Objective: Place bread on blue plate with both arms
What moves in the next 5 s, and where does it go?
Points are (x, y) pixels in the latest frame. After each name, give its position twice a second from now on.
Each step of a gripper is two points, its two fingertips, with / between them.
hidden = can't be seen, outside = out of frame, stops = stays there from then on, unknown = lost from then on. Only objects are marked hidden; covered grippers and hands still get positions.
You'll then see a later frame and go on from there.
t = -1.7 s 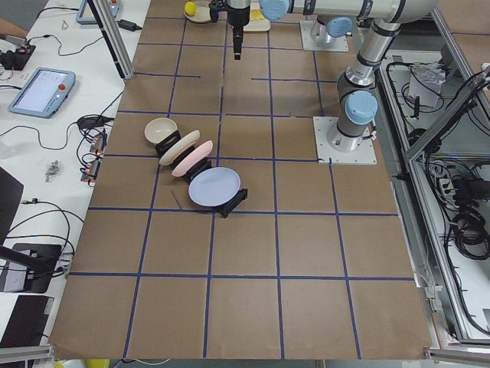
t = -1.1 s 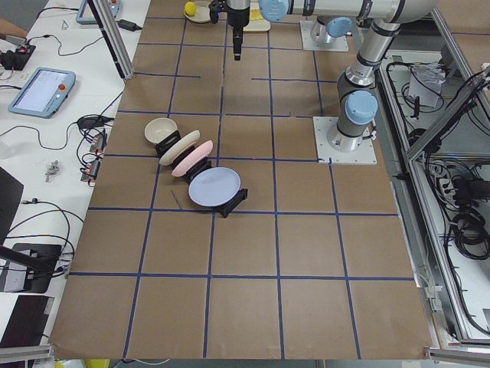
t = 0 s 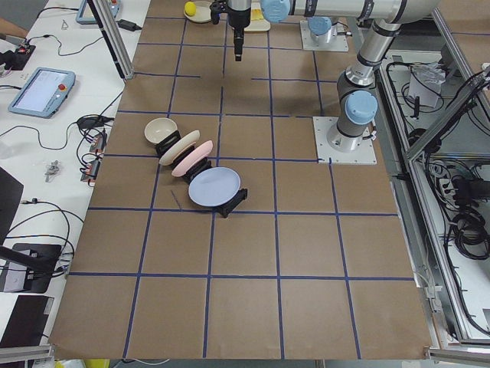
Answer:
yellow bread: (253, 15) hidden hidden hidden (253, 15) (252, 10) (250, 5) (248, 0) hidden hidden hidden
robot's left gripper: (238, 61)/(239, 46) (236, 81)/(237, 65) (237, 122)/(240, 103) (240, 149)/(245, 128) (245, 175)/(249, 152) (239, 202)/(244, 178) (207, 209)/(215, 187) (196, 213)/(204, 191) (194, 209)/(202, 188) (195, 208)/(203, 188) (200, 207)/(207, 191)
robot's right gripper: outside (249, 6)/outside (253, 14)/(250, 7) (254, 16)/(252, 10) (255, 18)/(253, 12) (255, 17)/(254, 16) (253, 14)/(253, 13) outside outside outside outside

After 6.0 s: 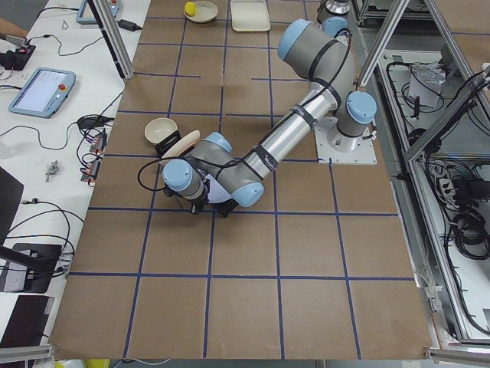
blue plate: (214, 186) (220, 182) (228, 166) (239, 122) (245, 80) (242, 53) (235, 56) (231, 63) (228, 74) stops
robot's left gripper: (206, 202)/(207, 200) (207, 199)/(208, 198) (220, 194)/(221, 193) (236, 150)/(236, 148) (230, 92)/(231, 91) (228, 67)/(228, 66) (224, 68)/(224, 67) (218, 74)/(219, 73) (212, 78)/(214, 74) (203, 69)/(212, 56) (217, 59)/(225, 46)
robot's right gripper: outside outside outside outside outside outside outside outside outside outside (236, 14)/(236, 13)

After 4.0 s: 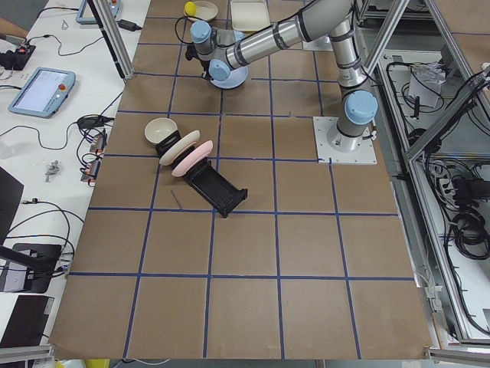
yellow bread: hidden hidden (238, 17) (236, 30) (234, 49) (233, 60) (233, 64) (234, 67) (235, 71) stops
robot's left gripper: (213, 78)/(214, 75) (203, 70)/(212, 57) (216, 59)/(224, 46) (235, 57)/(237, 43) (236, 57)/(238, 43) (235, 57)/(236, 42) (235, 57)/(236, 42) stops
robot's right gripper: outside outside (236, 13)/(236, 12) (233, 37)/(233, 36) (233, 55)/(233, 54) (234, 64)/(234, 63) (234, 66)/(234, 65) (235, 68)/(236, 65) (235, 70)/(237, 61) (228, 60)/(230, 50) (214, 26)/(218, 18)

